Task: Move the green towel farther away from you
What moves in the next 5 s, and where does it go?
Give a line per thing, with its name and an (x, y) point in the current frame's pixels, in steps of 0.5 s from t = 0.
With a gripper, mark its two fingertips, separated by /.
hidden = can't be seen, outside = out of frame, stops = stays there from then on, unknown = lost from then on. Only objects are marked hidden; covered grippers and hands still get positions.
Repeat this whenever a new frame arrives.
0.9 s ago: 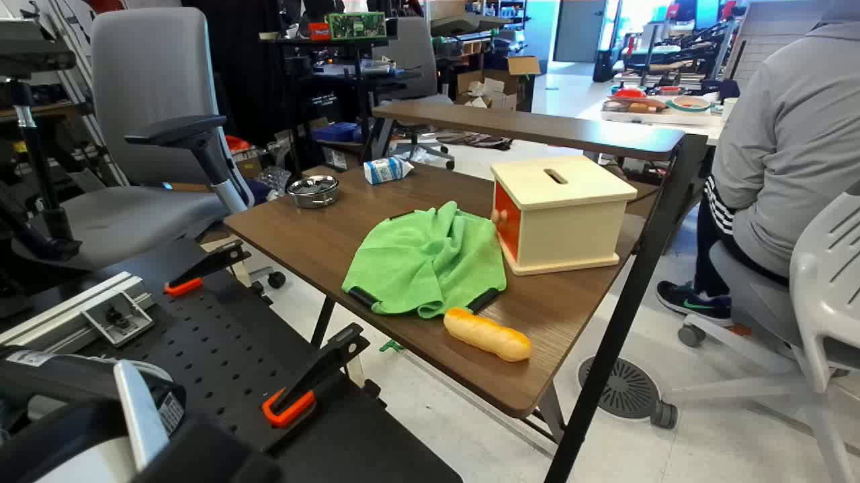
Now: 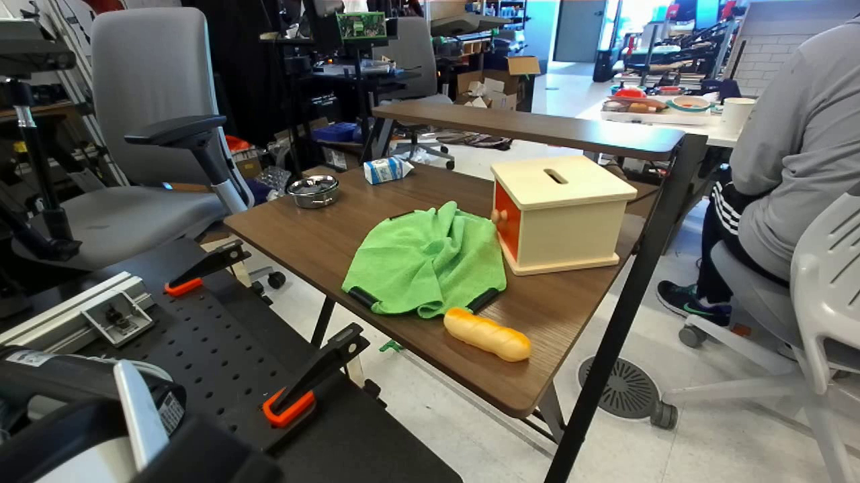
green towel: (426, 262) (426, 262) (426, 262) (426, 262) (426, 262) (426, 262) (423, 249) (420, 234) (425, 220) (432, 210) (438, 203)
gripper: (328, 51)/(262, 36) (347, 146)/(300, 130) (396, 203)/(357, 183) (422, 246)/(388, 224) (439, 259)/(406, 237) (435, 274)/(404, 251) (429, 267)/(399, 246) (420, 241)/(393, 225) (428, 234)/(403, 218) (438, 224)/(416, 209) (446, 216)/(427, 202)

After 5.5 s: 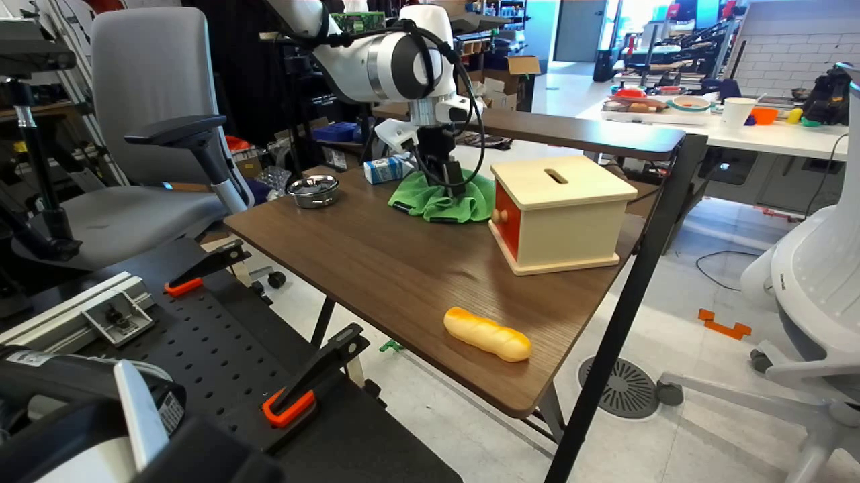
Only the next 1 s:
gripper: (451, 210)/(434, 196) (458, 200)/(442, 188) (476, 170)/(453, 161)

